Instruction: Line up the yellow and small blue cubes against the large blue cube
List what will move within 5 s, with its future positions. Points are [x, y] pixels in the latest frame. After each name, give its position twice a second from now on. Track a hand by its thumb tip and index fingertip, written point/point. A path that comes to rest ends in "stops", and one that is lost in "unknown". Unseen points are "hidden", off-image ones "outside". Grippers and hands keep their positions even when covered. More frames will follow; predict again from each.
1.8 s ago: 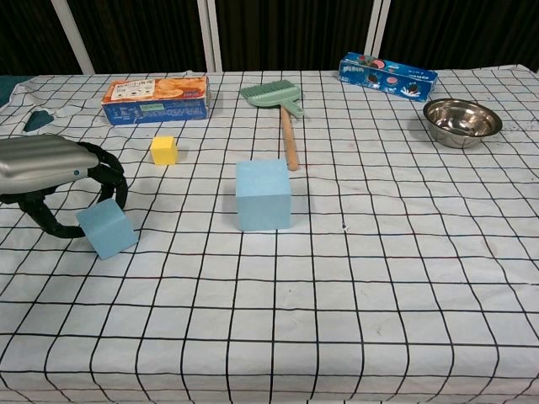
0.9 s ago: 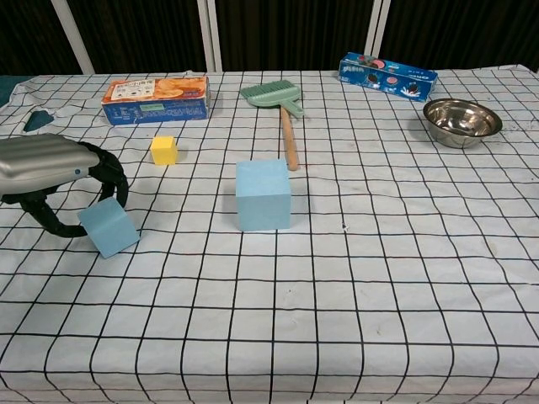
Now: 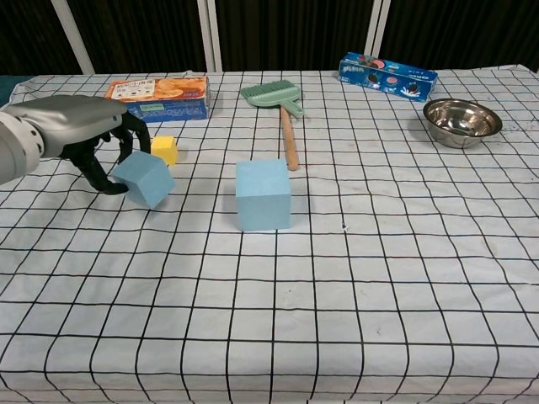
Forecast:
small blue cube: [143, 179] [172, 183] [185, 188] [199, 194] [206, 195] [210, 195] [213, 197] stops
robot hand: [125, 188]/[146, 152] [155, 191]/[170, 156] [171, 198]/[180, 163] [184, 205]/[192, 170] [194, 206]/[198, 171] [199, 206]/[200, 172] [205, 211]/[203, 174] [204, 217]/[205, 174] [182, 208]/[188, 162] [131, 173]/[141, 124] [111, 108]/[114, 52]

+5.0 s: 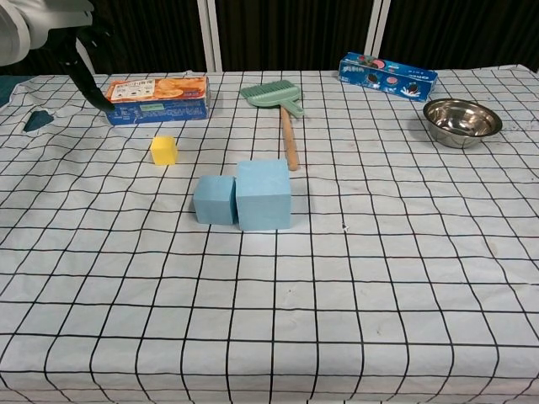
yellow cube: [164, 150] [164, 150] [164, 150] [164, 150] [164, 150] [163, 150] [161, 145] [140, 148] [136, 173] [164, 194] [180, 196]
robot hand: [111, 108]/[114, 52] [98, 110]/[106, 67] [131, 146]/[147, 109] [143, 152]/[157, 123] [152, 156]/[163, 133] [152, 156]/[162, 136] [150, 150]/[159, 130] [127, 154]/[139, 132] [122, 179]/[137, 156] [151, 200]/[166, 176] [169, 203]/[183, 178]

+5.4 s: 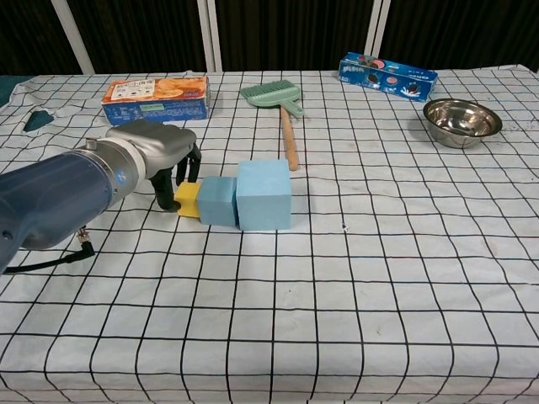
small blue cube: [218, 201] [224, 201] [227, 201] [228, 201] [228, 201] [228, 201] [228, 201] [228, 201] [231, 201] [237, 202] [237, 202]
yellow cube: [188, 199] [193, 203] [197, 205] [199, 206] [199, 206] [199, 206] [199, 206] [199, 206] [202, 206] [208, 207] [208, 207]
large blue cube: [264, 194] [267, 196] [270, 196] [272, 196] [272, 196] [272, 196] [272, 196] [272, 196] [276, 196] [283, 196] [283, 196]
robot hand: [178, 206]/[192, 182] [182, 211]/[195, 185] [186, 216]/[198, 186] [183, 219]/[197, 181] [150, 209]/[171, 168] [119, 210]/[148, 173] [137, 231]/[168, 195] [150, 243]/[181, 207] [153, 246]/[184, 209] [145, 234]/[176, 191] [87, 181]/[120, 113]

